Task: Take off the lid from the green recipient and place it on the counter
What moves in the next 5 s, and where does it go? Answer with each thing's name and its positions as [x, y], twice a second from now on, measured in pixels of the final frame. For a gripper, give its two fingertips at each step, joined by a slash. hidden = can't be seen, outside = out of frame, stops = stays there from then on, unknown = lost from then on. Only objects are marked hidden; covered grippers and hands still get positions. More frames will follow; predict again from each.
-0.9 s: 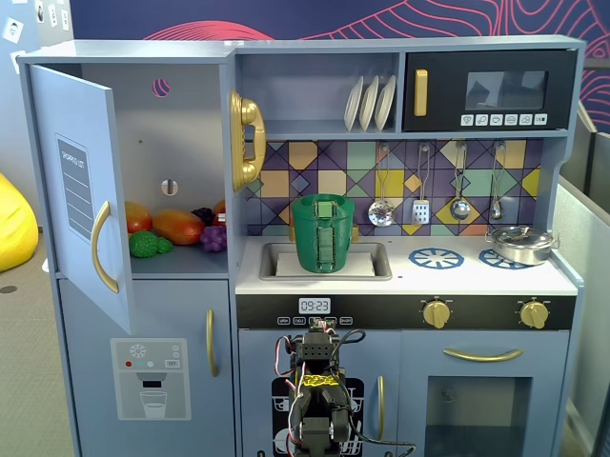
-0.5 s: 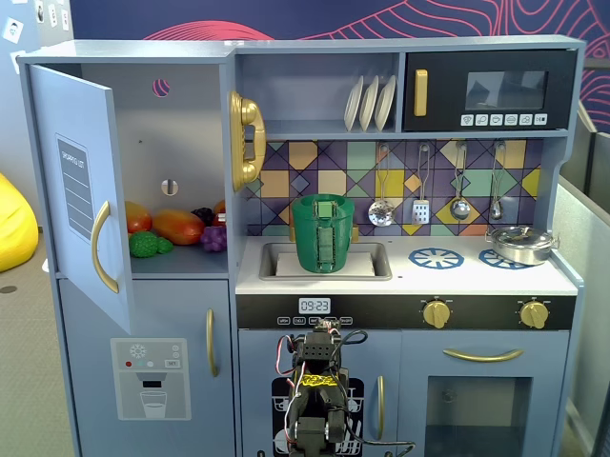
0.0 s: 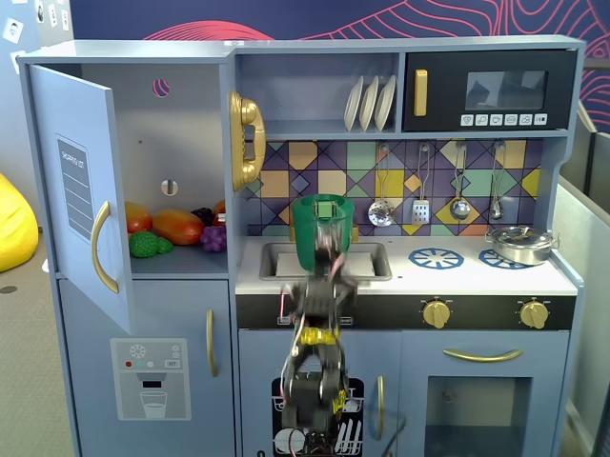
green plastic lid: [323, 207] [323, 207] [323, 207] [323, 207] [323, 207] [323, 207] [361, 185] [400, 213] [436, 255] [432, 264] [432, 264]
robot gripper: [320, 276]/[335, 276] [313, 219]/[338, 219] [313, 210]/[338, 210] [314, 206]/[336, 206] [317, 206]/[333, 206] [317, 206]/[333, 206] [352, 186]/[368, 187] [388, 213]/[402, 215] [420, 253]/[435, 257] [402, 260]/[423, 267] [346, 277]/[363, 281]

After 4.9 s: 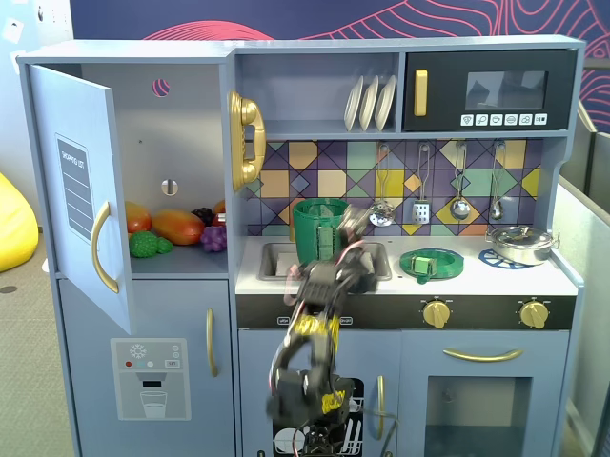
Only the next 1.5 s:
robot gripper: [352, 263]/[371, 268] [322, 334]/[333, 335] [314, 354]/[323, 354] [316, 355]/[324, 355]

